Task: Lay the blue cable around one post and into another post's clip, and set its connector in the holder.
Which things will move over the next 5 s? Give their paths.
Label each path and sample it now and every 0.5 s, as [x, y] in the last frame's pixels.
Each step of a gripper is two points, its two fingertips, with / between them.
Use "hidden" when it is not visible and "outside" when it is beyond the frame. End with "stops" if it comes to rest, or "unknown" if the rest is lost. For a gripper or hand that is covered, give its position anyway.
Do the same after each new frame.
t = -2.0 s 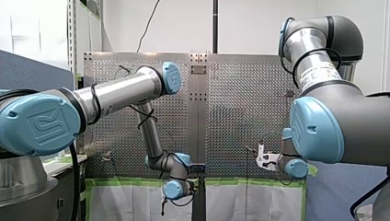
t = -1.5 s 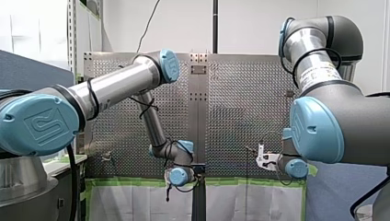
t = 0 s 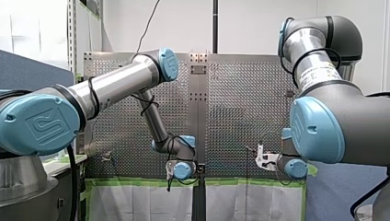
blue cable with connector: [168, 133] [168, 133] [168, 133] [168, 133] [168, 133] [169, 133] [171, 132] [172, 132] [174, 131] stops
left gripper: [201, 166]/[198, 166] [201, 166]/[198, 166] [202, 166]/[199, 166] [202, 166]/[199, 166] [202, 165]/[199, 165] [208, 165]/[205, 166] [215, 165]/[213, 166] [220, 164]/[218, 165] [220, 161]/[218, 162] [222, 158]/[219, 160] [224, 156]/[222, 158]
right gripper: [260, 157]/[260, 160] [260, 157]/[260, 160] [260, 157]/[260, 160] [260, 157]/[260, 160] [260, 157]/[260, 160] [264, 156]/[264, 159] [269, 155]/[269, 158] [274, 153]/[274, 156] [278, 150]/[278, 153] [281, 148]/[281, 151] [283, 147]/[283, 150]

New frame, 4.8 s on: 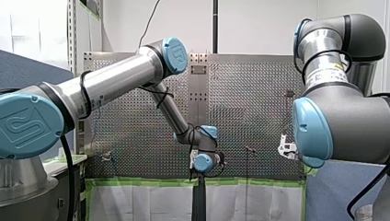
left gripper: [224, 157]/[221, 159] [225, 155]/[222, 157] [224, 155]/[221, 157] [224, 155]/[222, 157] [228, 156]/[226, 158] [233, 154]/[230, 155] [234, 151]/[232, 152] [231, 153]/[229, 155] stops

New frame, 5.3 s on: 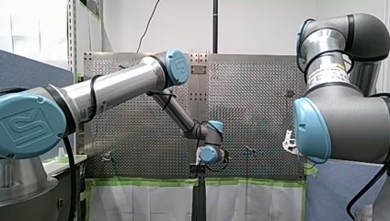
left gripper: [229, 153]/[227, 155] [229, 152]/[226, 154] [229, 152]/[227, 154] [237, 152]/[235, 154] [248, 151]/[247, 153] [252, 151]/[251, 153] [249, 150]/[248, 153] [247, 149]/[244, 153] [246, 148]/[243, 153] [241, 141]/[238, 146] [231, 129]/[227, 133]

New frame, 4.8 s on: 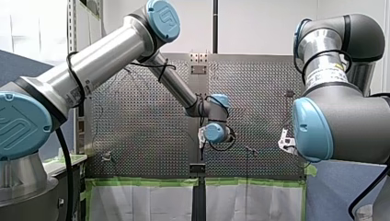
left gripper: [236, 132]/[232, 137] [224, 123]/[219, 126] [214, 110]/[210, 114] [207, 98]/[203, 101] [200, 93]/[196, 98] [193, 103]/[188, 107] [184, 114]/[179, 118] [176, 124]/[172, 129] [169, 131]/[165, 136] [165, 132]/[161, 137] [168, 127]/[164, 132]
right gripper: [283, 142]/[283, 145] [283, 142]/[283, 145] [282, 142]/[282, 145] [281, 142]/[281, 145] [280, 142]/[280, 145] [280, 142]/[280, 145] [280, 142]/[280, 145] [279, 142]/[279, 145] [278, 142]/[278, 145] [277, 142]/[277, 145] [275, 137]/[275, 140]

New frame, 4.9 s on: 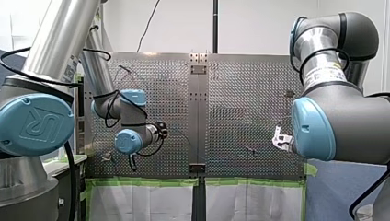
blue cable with connector: [178, 130] [180, 127] [181, 122] [182, 116] stops
right gripper: [277, 140]/[277, 143] [270, 127]/[270, 130] [264, 114]/[264, 117] [263, 103]/[263, 106] [267, 98]/[267, 101] [270, 96]/[270, 99] [274, 94]/[274, 97] [279, 93]/[279, 96] [283, 92]/[283, 95] [285, 92]/[285, 95] [287, 93]/[287, 96]

